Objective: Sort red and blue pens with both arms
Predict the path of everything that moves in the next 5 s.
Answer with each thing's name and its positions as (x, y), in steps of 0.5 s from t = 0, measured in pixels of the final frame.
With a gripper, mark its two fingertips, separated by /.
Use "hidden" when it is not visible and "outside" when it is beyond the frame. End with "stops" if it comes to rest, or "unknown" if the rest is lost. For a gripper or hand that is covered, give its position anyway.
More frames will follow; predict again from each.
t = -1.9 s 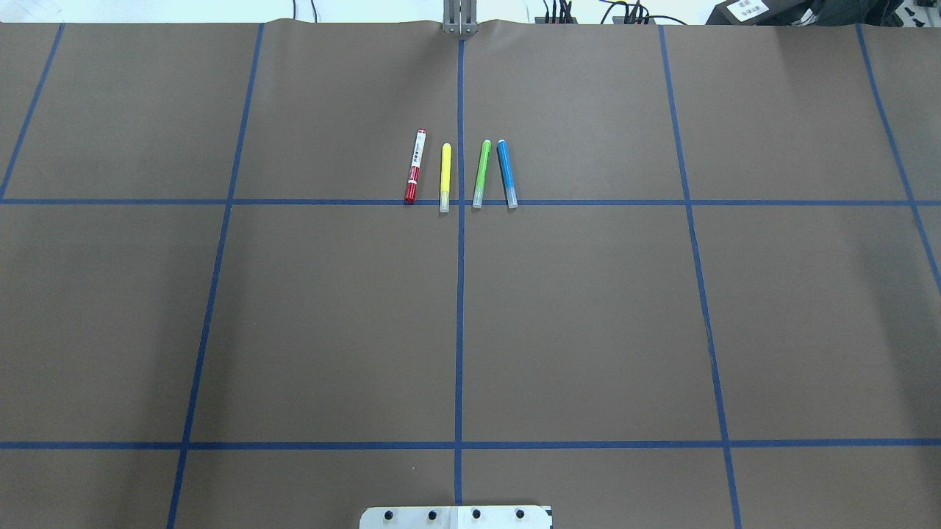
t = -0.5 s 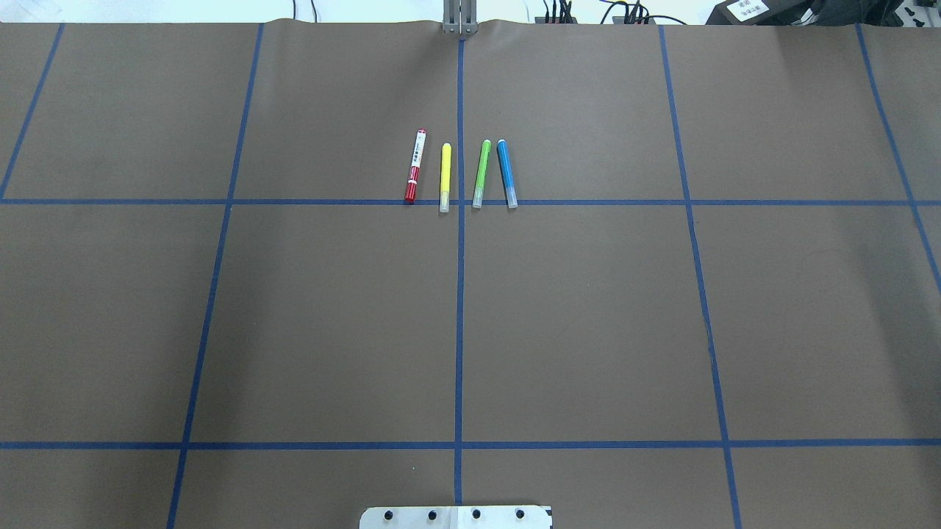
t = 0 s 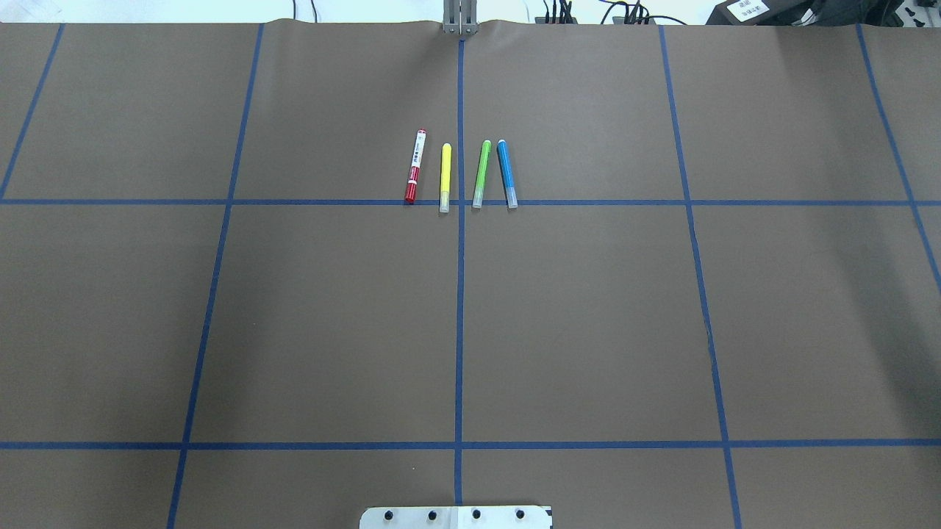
robot's left gripper: outside outside outside (93, 161)/(141, 174) (226, 167)/(272, 177) (323, 170)/(370, 177) (364, 175)/(411, 181) (377, 186)/(418, 192) (390, 191)/(420, 196) (397, 194)/(422, 198) (397, 195)/(419, 199)
robot's right gripper: outside (935, 174)/outside (833, 166)/(879, 149) (733, 170)/(783, 157) (694, 177)/(744, 166) stops

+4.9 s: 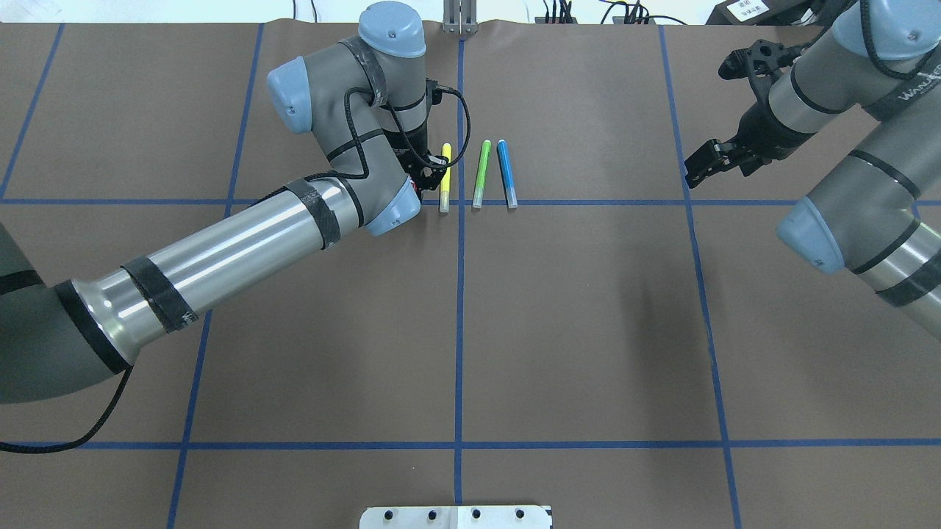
red and white marker: hidden hidden hidden hidden hidden hidden (432, 160) (388, 180) (316, 211) (159, 266) (28, 326)
robot's left gripper: (397, 195)/(420, 198) (398, 196)/(419, 199) (402, 197)/(421, 200) (405, 198)/(419, 201) (404, 199)/(418, 201) (407, 199)/(417, 201) (418, 192)/(428, 193) (399, 207)/(410, 209) (301, 252)/(313, 255) (112, 320)/(125, 327) outside

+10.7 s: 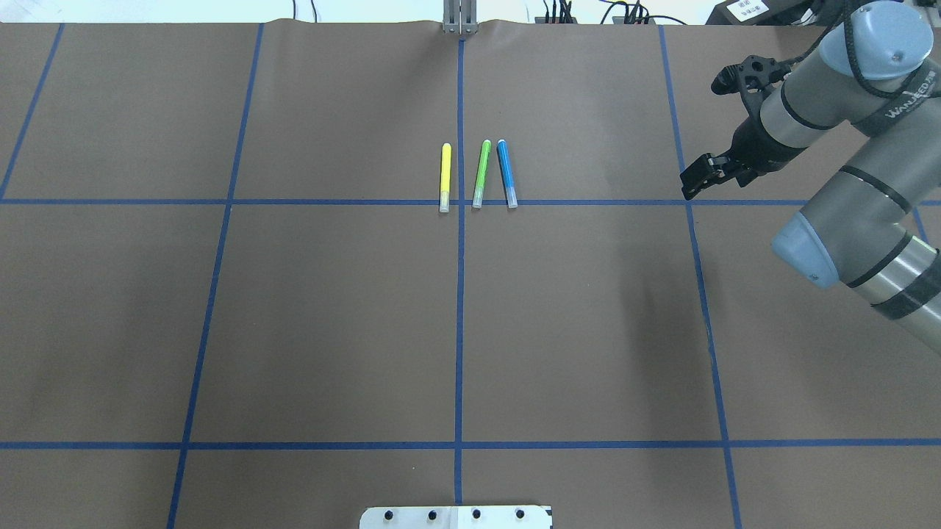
robot's right gripper: (687, 195)/(737, 183) (681, 194)/(730, 181) (656, 189)/(707, 179) (584, 178)/(637, 178) (519, 163)/(571, 167) (496, 168)/(546, 170) (500, 188)/(531, 188) (505, 198)/(527, 197) (507, 202)/(525, 202) stops

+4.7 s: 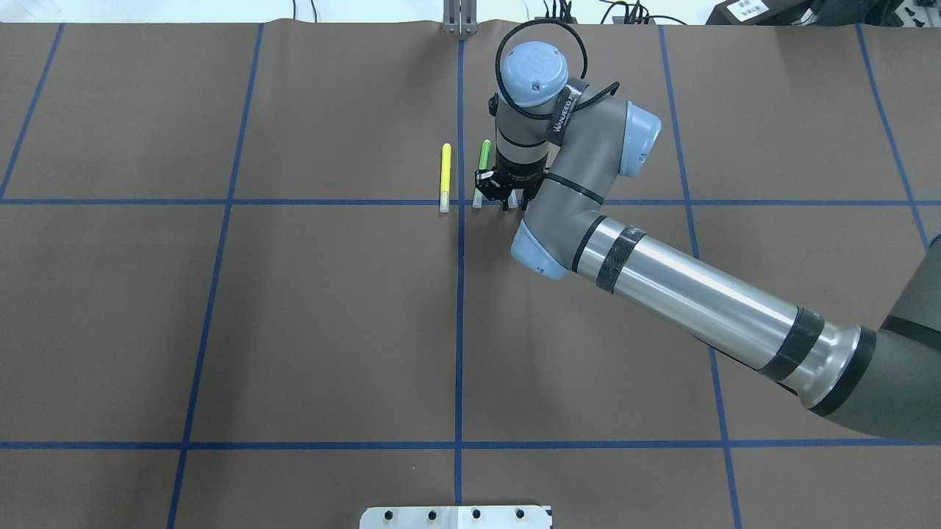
blue pen: (507, 175) (510, 175) (529, 165) (551, 155) (662, 174) (773, 193) (878, 212) hidden hidden hidden hidden
robot's right gripper: (508, 208)/(525, 207) (512, 208)/(521, 208) (509, 202)/(518, 201) (553, 193)/(562, 192) (641, 188)/(652, 186) (764, 209)/(774, 206) (933, 262)/outside outside outside outside outside

